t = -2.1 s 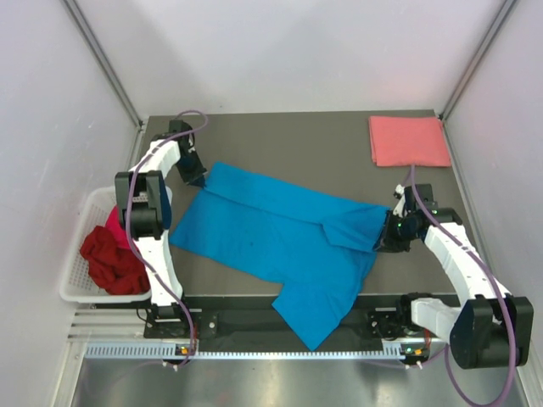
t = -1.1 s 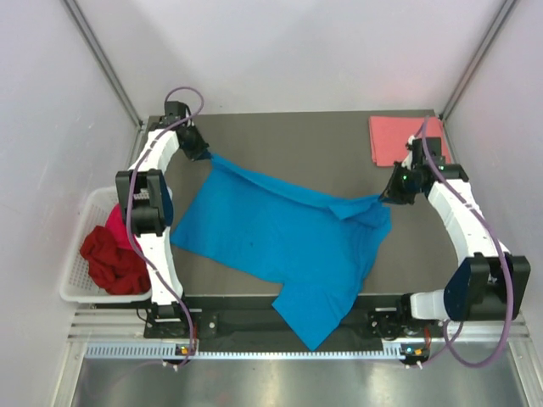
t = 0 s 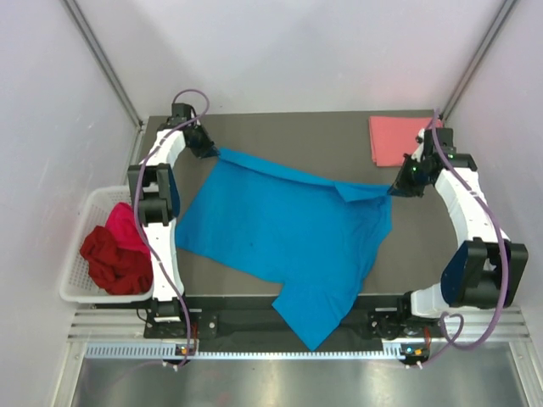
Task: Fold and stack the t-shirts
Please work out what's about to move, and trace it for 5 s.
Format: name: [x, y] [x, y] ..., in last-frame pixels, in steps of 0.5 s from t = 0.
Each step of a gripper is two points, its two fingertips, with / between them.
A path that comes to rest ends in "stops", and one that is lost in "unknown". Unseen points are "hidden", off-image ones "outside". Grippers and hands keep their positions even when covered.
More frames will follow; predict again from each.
robot's left gripper: [218, 153]/[218, 153] [209, 164]/[209, 164] [209, 178]/[209, 178] [209, 178]/[209, 178] [209, 179]/[209, 179] [209, 179]/[209, 179] [207, 180]/[211, 177] [211, 174]/[213, 173] [233, 164]/[233, 163] stops
robot's right gripper: [390, 193]/[390, 193] [385, 218]/[385, 218] [384, 224]/[384, 224] [382, 232]/[382, 232] [379, 243]/[379, 243] [378, 248]/[378, 248] [371, 253]/[385, 261] [376, 209]/[389, 220] [377, 198]/[385, 208] [393, 205]/[393, 205] [392, 209]/[400, 216]

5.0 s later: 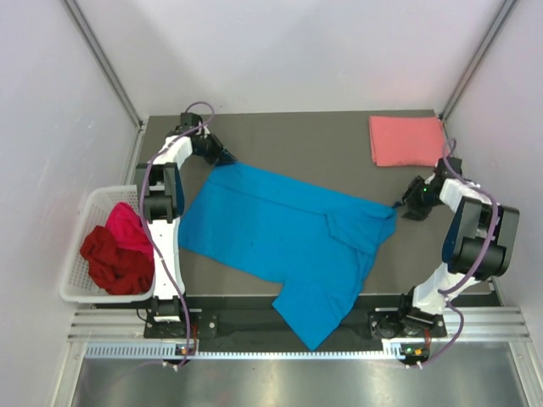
robot's left gripper: [233, 162]/[235, 160] [249, 169]/[256, 165] [322, 226]/[327, 224] [333, 236]/[338, 234] [337, 232]/[340, 231] [335, 230]/[335, 230] [325, 232]/[325, 232] [320, 233]/[320, 233] [315, 237]/[315, 237] stops
robot's right gripper: [394, 208]/[404, 216] [358, 210]/[371, 213] [374, 221]/[387, 226] [375, 226]/[388, 232] [374, 227]/[387, 232] [377, 227]/[392, 233] [371, 213]/[387, 224] [376, 209]/[389, 221] [377, 213]/[389, 223] [359, 243]/[365, 246] [356, 253]/[362, 257]

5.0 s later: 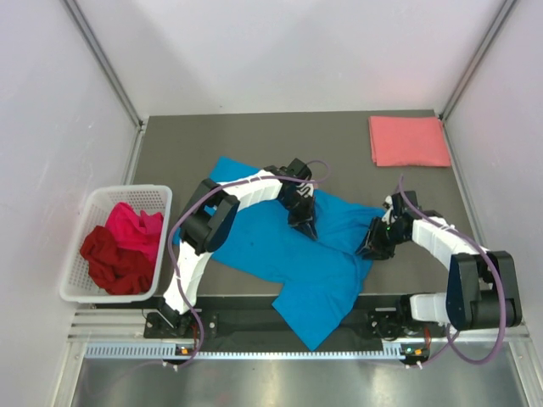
robot's left gripper: [316, 238]/[316, 238] [317, 238]/[317, 238] [318, 238]/[318, 238] [318, 238]/[318, 238] [319, 238]/[319, 238] [316, 240]/[316, 240] [315, 241]/[315, 241] [310, 243]/[312, 243] [274, 199]/[284, 196] [240, 172]/[245, 168] [238, 171]/[243, 167]
robot's right gripper: [357, 253]/[362, 257] [358, 255]/[360, 256] [357, 252]/[362, 256] [358, 253]/[361, 255] [360, 250]/[360, 250] [360, 255]/[360, 255] [357, 262]/[357, 262] [352, 268]/[355, 270] [373, 209]/[386, 220] [382, 207]/[392, 215] [382, 207]/[390, 214]

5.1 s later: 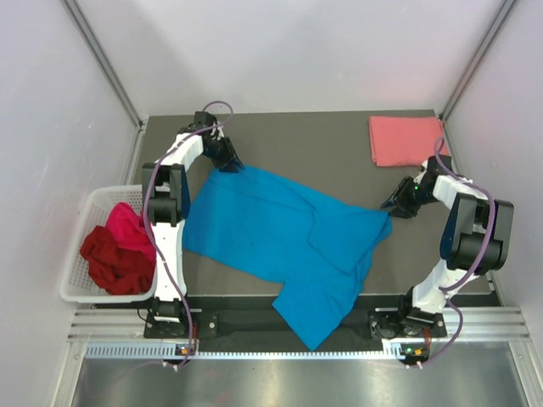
blue t-shirt: [287, 242] [288, 242] [288, 242] [293, 240] [306, 233] [318, 227] [318, 227] [318, 227] [318, 227] [309, 220] [299, 210]
robot's left gripper: [238, 171]/[243, 167] [237, 171]/[242, 167] [237, 170]/[242, 166] [223, 168]/[231, 164] [227, 176]/[235, 172] [218, 199]/[226, 196] [212, 190]/[228, 186] [224, 161]/[237, 160] [233, 163]/[236, 163] [225, 148]/[225, 148] [204, 146]/[225, 145]
robot's right gripper: [382, 208]/[389, 214] [396, 214]/[396, 214] [396, 228]/[396, 228] [400, 220]/[400, 220] [413, 176]/[414, 176] [399, 169]/[418, 177] [334, 225]/[353, 226] [345, 215]/[364, 218] [345, 212]/[363, 216] [344, 210]/[362, 214] [347, 244]/[365, 244]

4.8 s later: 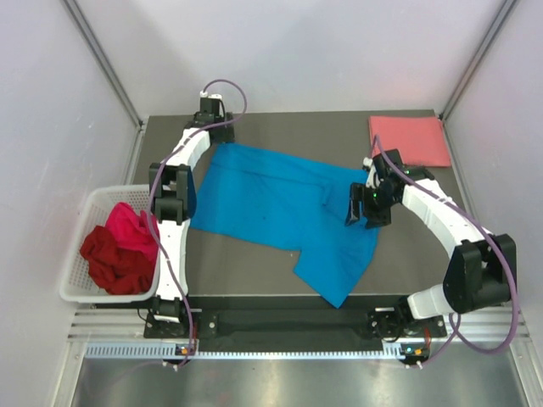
robot's left gripper: [208, 141]/[229, 139] [211, 156]/[229, 152] [226, 216]/[241, 210] [229, 218]/[243, 211] [228, 220]/[242, 213] [228, 223]/[242, 216] [207, 231]/[224, 222] [186, 225]/[197, 219] [182, 222]/[194, 217] [188, 225]/[195, 221] [192, 223]/[192, 223]
robot's right gripper: [347, 225]/[365, 227] [337, 280]/[348, 275] [330, 309]/[344, 305] [325, 305]/[340, 310] [332, 297]/[347, 303] [331, 299]/[340, 303] [331, 290]/[331, 290] [343, 272]/[343, 272] [349, 263]/[349, 263] [352, 263]/[352, 263] [357, 246]/[357, 246]

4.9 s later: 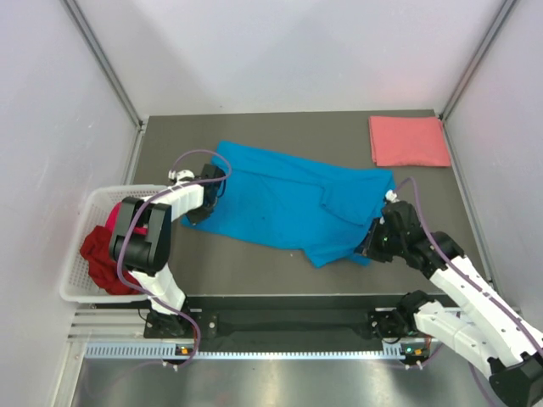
blue t-shirt: [297, 203] [295, 202] [295, 201] [295, 201] [295, 196] [298, 191] stops
robot's left gripper: [192, 222]/[192, 222] [194, 214]/[194, 214] [195, 229]/[209, 223] [207, 224]/[208, 224] [206, 219]/[206, 219] [215, 187]/[215, 187] [224, 173]/[224, 173] [229, 171]/[229, 171] [229, 169]/[229, 169] [226, 170]/[232, 168] [216, 161]/[228, 158]
robot's right gripper: [356, 251]/[356, 251] [357, 236]/[357, 236] [360, 233]/[360, 233] [363, 237]/[363, 237] [366, 227]/[366, 227] [370, 205]/[370, 205] [368, 186]/[368, 186] [371, 184]/[371, 184] [370, 177]/[370, 177] [368, 172]/[368, 172] [377, 171]/[377, 171]

